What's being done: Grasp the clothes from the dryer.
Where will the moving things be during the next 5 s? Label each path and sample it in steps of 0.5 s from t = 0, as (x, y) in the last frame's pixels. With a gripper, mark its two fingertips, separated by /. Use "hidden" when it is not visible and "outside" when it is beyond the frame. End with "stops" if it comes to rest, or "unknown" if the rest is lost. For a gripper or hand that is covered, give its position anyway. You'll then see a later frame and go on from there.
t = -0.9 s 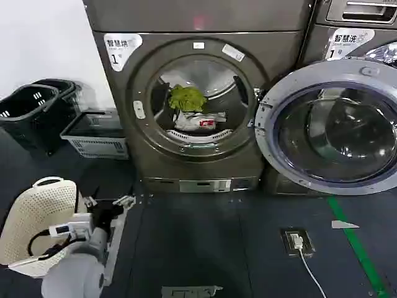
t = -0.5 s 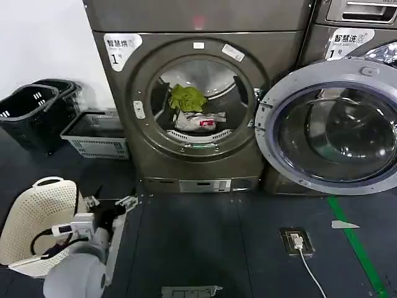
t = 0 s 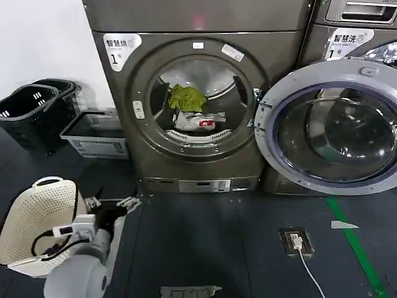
grey garment with red print: (197, 121) (189, 121) (181, 122) (172, 122) (171, 122) (172, 127) (170, 132) (169, 138) (168, 145) (166, 153) (165, 162)
robot's left gripper: (102, 189)/(129, 188) (102, 189)/(129, 188) (104, 188)/(131, 188) (106, 188)/(132, 188) (109, 187)/(135, 187) (112, 186)/(137, 187) (113, 186)/(138, 187) stops

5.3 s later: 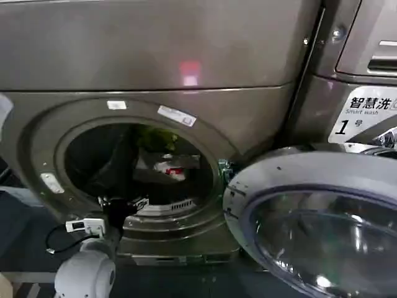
grey garment with red print: (164, 167) (163, 178) (161, 182) (159, 181) (159, 181) (159, 181) (159, 181) (159, 181) (161, 179) (160, 177) (157, 176)
robot's left gripper: (115, 189)/(140, 189) (116, 188)/(141, 188) (117, 181)/(141, 181) (125, 161)/(146, 160) (135, 146)/(153, 152) (155, 153)/(158, 171) (155, 163)/(152, 181) (161, 174)/(158, 192) (160, 191)/(160, 191) (164, 191)/(164, 191) (173, 159)/(173, 159)

